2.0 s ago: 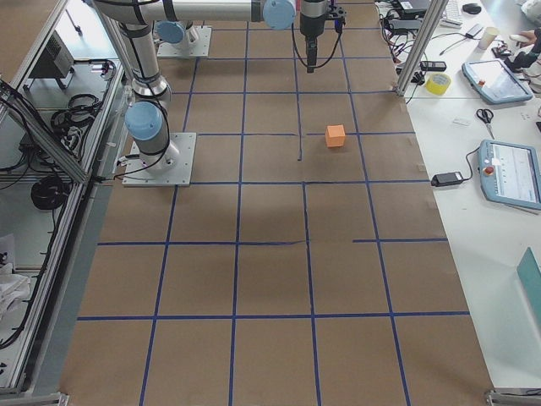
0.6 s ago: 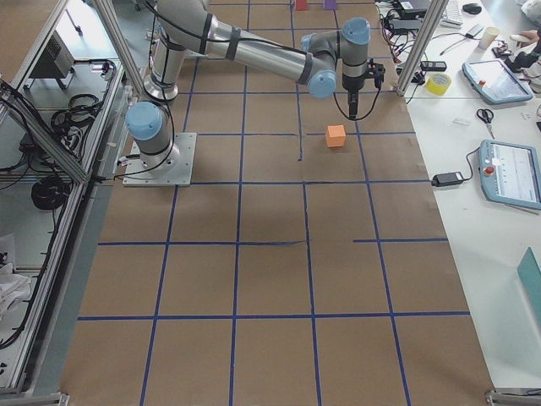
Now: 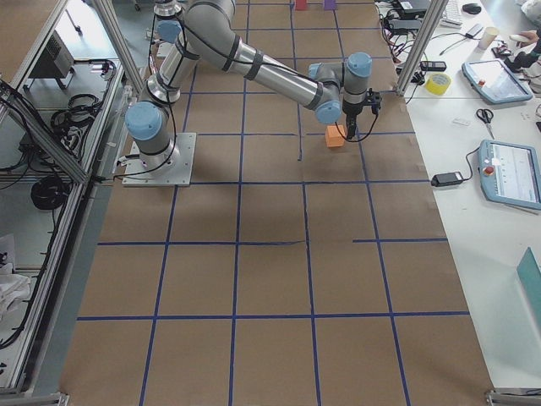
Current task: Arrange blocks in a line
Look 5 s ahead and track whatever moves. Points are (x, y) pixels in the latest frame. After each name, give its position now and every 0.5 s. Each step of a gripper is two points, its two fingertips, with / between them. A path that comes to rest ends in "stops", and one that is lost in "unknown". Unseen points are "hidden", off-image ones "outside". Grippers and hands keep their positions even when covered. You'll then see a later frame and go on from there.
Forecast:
orange block: (336, 136) (336, 136) (336, 136) (336, 131) (338, 104) (337, 82) (328, 80) (323, 79) (322, 81) stops
robot's left gripper: outside outside outside outside outside outside outside outside outside/(290, 7) (304, 4)/(306, 14) (310, 9)/(313, 19)
robot's right gripper: (348, 121)/(349, 138) (342, 123)/(343, 139) (333, 127)/(337, 142) (336, 127)/(339, 137) (346, 94)/(348, 104) (333, 77)/(334, 86) (325, 75)/(325, 84) (320, 76)/(321, 83) (319, 77)/(320, 84) (317, 78)/(318, 86) (320, 70)/(322, 83)

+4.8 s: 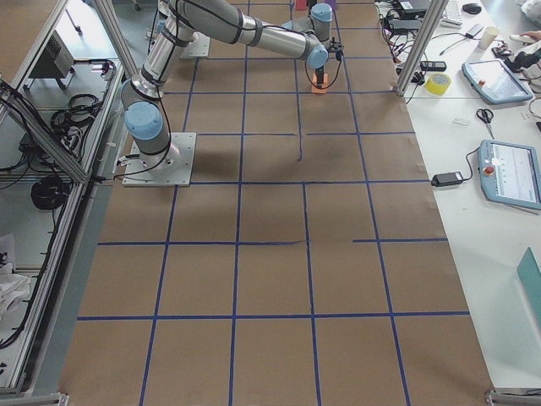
orange block: (320, 83) (320, 83) (320, 83) (320, 83) (320, 83) (320, 83) (321, 75) (323, 63) (324, 56) hidden hidden
robot's left gripper: (308, 7)/(310, 17) (314, 14)/(317, 25) (313, 40)/(315, 51) (315, 62)/(317, 74) (321, 69)/(322, 81) (321, 71)/(322, 84) (319, 76)/(320, 88) (320, 73)/(321, 80) (325, 37)/(327, 43) outside/(326, 2) outside
robot's right gripper: (317, 75)/(319, 87) (327, 67)/(328, 81) (332, 79)/(333, 96) (324, 65)/(325, 82) (313, 54)/(314, 72) (310, 50)/(309, 66) stops

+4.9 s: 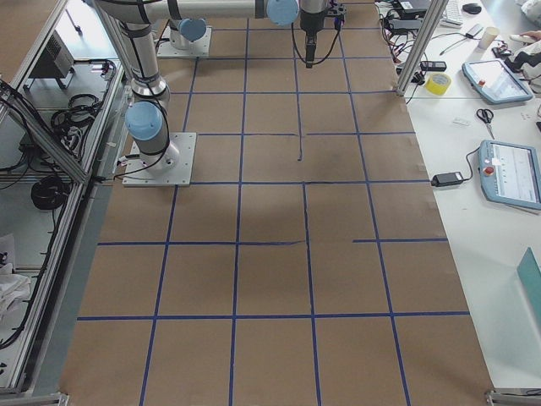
robot's left gripper: outside outside outside outside outside outside/(315, 1) outside/(315, 3) stops

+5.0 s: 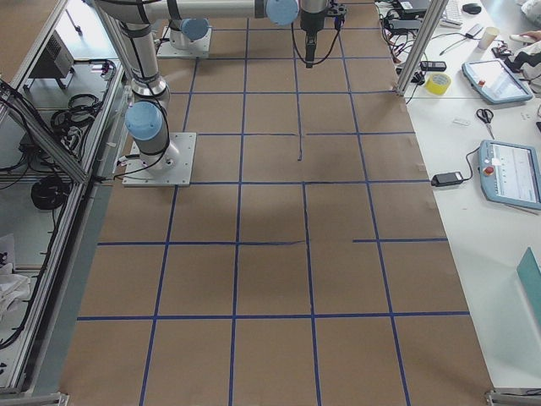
robot's left gripper: (315, 1)/(316, 6) (317, 1)/(318, 7) outside/(319, 7) outside/(318, 4) outside outside outside outside outside outside outside

